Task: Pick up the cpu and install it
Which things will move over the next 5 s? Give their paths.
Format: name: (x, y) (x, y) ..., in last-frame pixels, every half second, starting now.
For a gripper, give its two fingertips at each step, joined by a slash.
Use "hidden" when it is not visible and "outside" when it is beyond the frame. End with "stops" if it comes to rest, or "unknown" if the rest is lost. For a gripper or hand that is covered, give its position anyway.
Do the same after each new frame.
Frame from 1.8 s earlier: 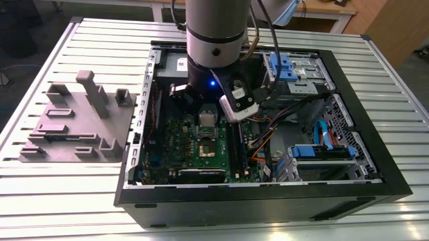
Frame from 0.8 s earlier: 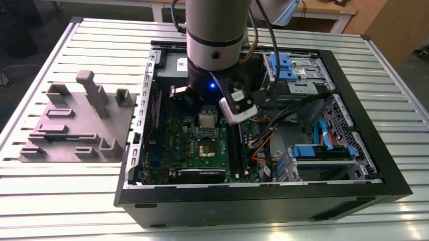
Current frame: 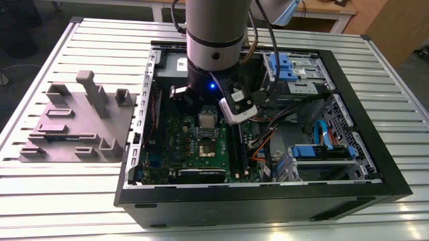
square silver CPU: (207, 121) (207, 123) (207, 125) (207, 127) (207, 131) (207, 134) (207, 138) stops
gripper: (219, 126)/(201, 126) (218, 127)/(201, 127) (218, 130)/(201, 130) (218, 132)/(201, 132) (218, 134)/(201, 135) (218, 140)/(201, 140) (218, 142)/(201, 142) stops

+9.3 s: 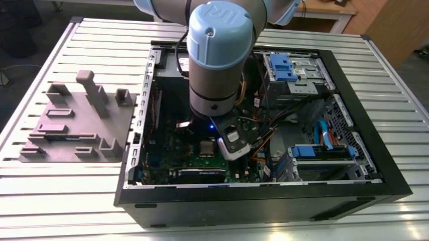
gripper: (218, 151)/(203, 151) (218, 151)/(203, 151) (218, 151)/(203, 151) (218, 151)/(203, 151) (219, 151)/(203, 152) (219, 151)/(203, 152) (220, 151)/(201, 152) (220, 150)/(201, 150) (219, 148)/(203, 148) (215, 147)/(207, 147) (211, 147)/(211, 147)

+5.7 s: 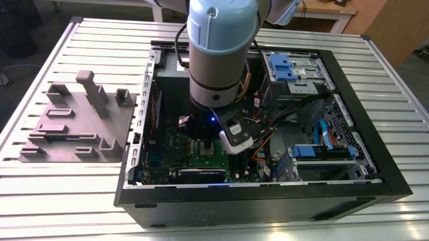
gripper: (211, 147)/(211, 147) (211, 147)/(211, 147) (211, 146)/(211, 146) (211, 146)/(211, 146) (211, 145)/(211, 145) (211, 144)/(211, 144) (211, 143)/(211, 143) (212, 141)/(211, 141) stops

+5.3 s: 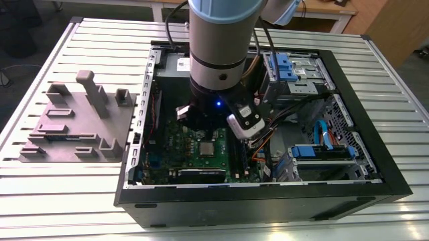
gripper: (211, 138)/(211, 138) (211, 138)/(211, 138) (213, 138)/(213, 138) (218, 136)/(218, 136) (218, 132)/(218, 132) (218, 132)/(218, 132) (218, 132)/(218, 132) (217, 131)/(217, 131) (217, 130)/(217, 130) (218, 124)/(217, 124) (217, 123)/(217, 123)

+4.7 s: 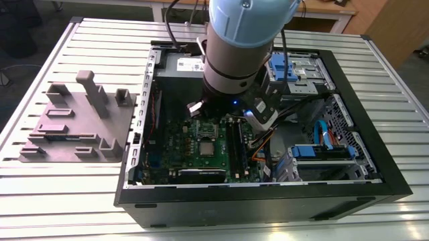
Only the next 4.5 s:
gripper: (218, 122)/(218, 122) (217, 123)/(217, 123) (218, 124)/(218, 124) (222, 122)/(222, 122) (222, 122)/(222, 122) (222, 122)/(222, 122) (224, 122)/(224, 122) (226, 119)/(226, 119) stops

